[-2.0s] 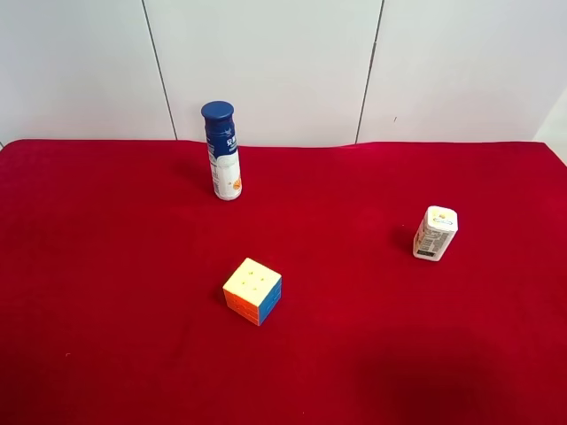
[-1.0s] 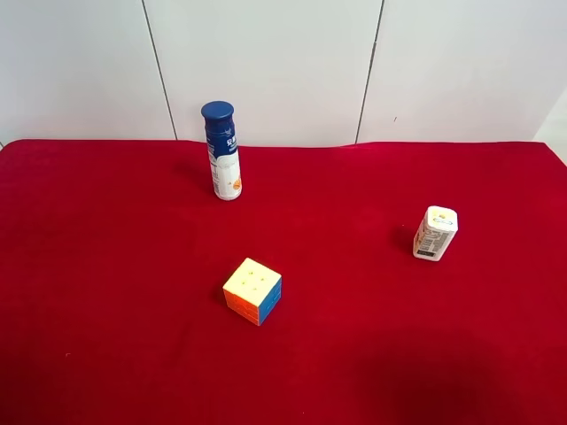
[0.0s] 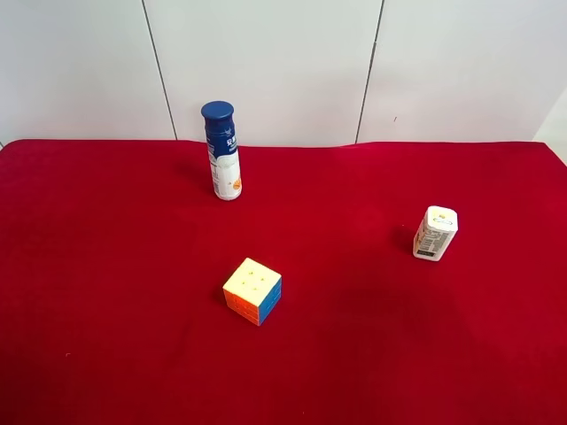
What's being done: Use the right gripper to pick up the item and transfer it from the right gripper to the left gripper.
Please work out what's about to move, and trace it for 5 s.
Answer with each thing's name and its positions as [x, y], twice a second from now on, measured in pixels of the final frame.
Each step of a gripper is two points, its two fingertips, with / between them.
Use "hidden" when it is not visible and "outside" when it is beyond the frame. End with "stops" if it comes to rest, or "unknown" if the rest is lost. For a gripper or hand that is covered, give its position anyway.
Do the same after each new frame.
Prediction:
white and yellow Doublemint container: [435, 234] [435, 234] [435, 234] [435, 234] [435, 234] [440, 234] [439, 217] [442, 180] [399, 164] [333, 186] [277, 214]
right gripper: outside [513, 149]/[565, 170] [443, 193]/[527, 207] [415, 222]/[490, 236] [418, 229]/[483, 239] [428, 227]/[467, 232] [429, 209]/[464, 213] [434, 170]/[474, 176] [396, 150]/[435, 157] [332, 174]/[365, 171] [277, 207]/[306, 194]

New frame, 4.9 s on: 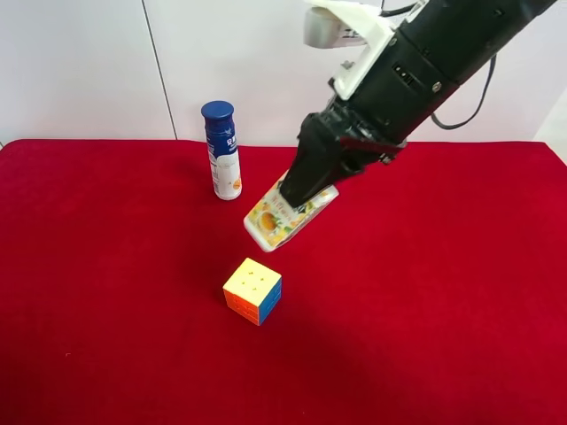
white and yellow Doublemint container: [291, 208] [236, 232] [212, 246] [194, 252] [183, 248] [182, 244] stops
left gripper: outside [31, 269]/[21, 396] [123, 248]/[110, 372] [155, 253]/[163, 369] [169, 242]/[194, 339] [173, 237]/[202, 311] [175, 239]/[205, 298] stops
right gripper: [290, 200]/[319, 189] [239, 230]/[267, 211] [220, 247]/[244, 221] [203, 252]/[228, 222] [193, 249]/[218, 219] [182, 258]/[217, 208] [179, 276]/[226, 194] [287, 251]/[310, 155] [468, 352]/[469, 220] [544, 399]/[547, 260] [561, 394]/[565, 258]

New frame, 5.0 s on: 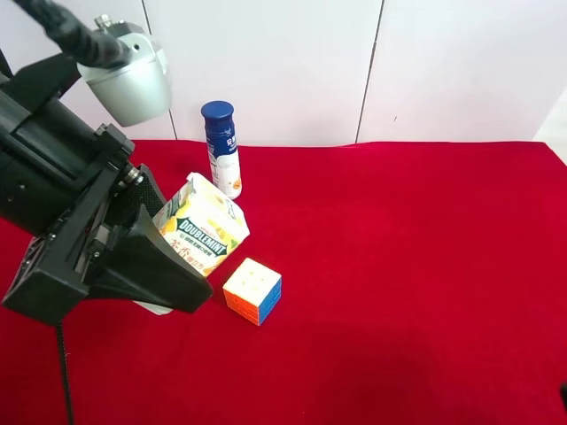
white and yellow Doublemint container: [183, 243] [187, 236] [198, 210] [167, 205] [142, 210] [141, 222] [154, 236] [159, 253] stops
left gripper: [175, 239]/[205, 298] [180, 232]/[209, 291] [191, 207]/[220, 261] [161, 200]/[184, 234] [138, 205]/[157, 227] [137, 217]/[155, 235] [145, 225]/[166, 246] [137, 226]/[167, 258] [63, 211]/[85, 239] outside outside
right gripper: [561, 392]/[565, 257] [563, 375]/[565, 243] outside outside outside outside outside outside outside outside outside

